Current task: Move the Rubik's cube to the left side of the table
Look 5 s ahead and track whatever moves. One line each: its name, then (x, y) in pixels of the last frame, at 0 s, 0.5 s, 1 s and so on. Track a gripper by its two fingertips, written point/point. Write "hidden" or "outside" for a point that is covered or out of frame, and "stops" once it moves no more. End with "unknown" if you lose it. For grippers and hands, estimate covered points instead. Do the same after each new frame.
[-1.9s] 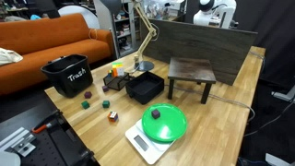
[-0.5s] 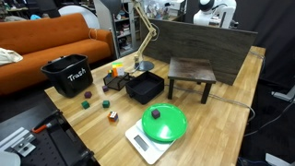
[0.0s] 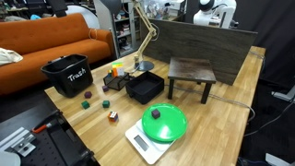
gripper: (64, 9)/(63, 15) (82, 37)/(75, 37) (81, 34)/(74, 35) (87, 34)/(78, 32) (99, 50)/(88, 46) (99, 49)/(88, 46) (99, 49)/(88, 46) (104, 46)/(92, 43) (107, 56)/(94, 52) (107, 56)/(94, 52) (96, 84)/(87, 75)

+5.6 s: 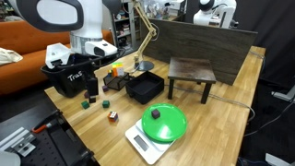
gripper: (93, 101)/(88, 89) (94, 101)/(88, 89) (92, 108)/(88, 95) (93, 119)/(90, 106) (97, 123)/(94, 110) (110, 119)/(106, 107) (111, 121)/(107, 108) (115, 120)/(110, 107) (112, 122)/(107, 110) (114, 120)/(110, 111) (114, 118)/(111, 113)

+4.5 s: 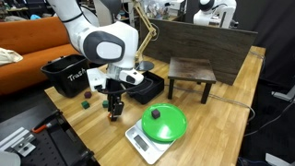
small Rubik's cube: (113, 117) (113, 117) (114, 114) (116, 103) (118, 85) (111, 80) (107, 79) (104, 79) (106, 75) (105, 82) (103, 88)
gripper: (114, 120)/(110, 111) (114, 118)/(111, 113) (115, 115)/(112, 110) (117, 103)/(114, 98) (123, 82)/(119, 78) (112, 78)/(106, 76) (104, 79)/(97, 79) (104, 79)/(96, 80) (108, 71)/(100, 73) (107, 78)/(100, 80) (105, 87)/(98, 89)

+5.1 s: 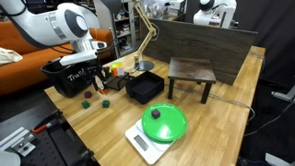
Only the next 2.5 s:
small Rubik's cube: (103, 90) (102, 93) (102, 96) stops
gripper: (105, 88)/(98, 89) (104, 92)/(97, 93) (107, 91)/(93, 92) (108, 83)/(91, 84) (102, 71)/(86, 73) (101, 71)/(85, 73)

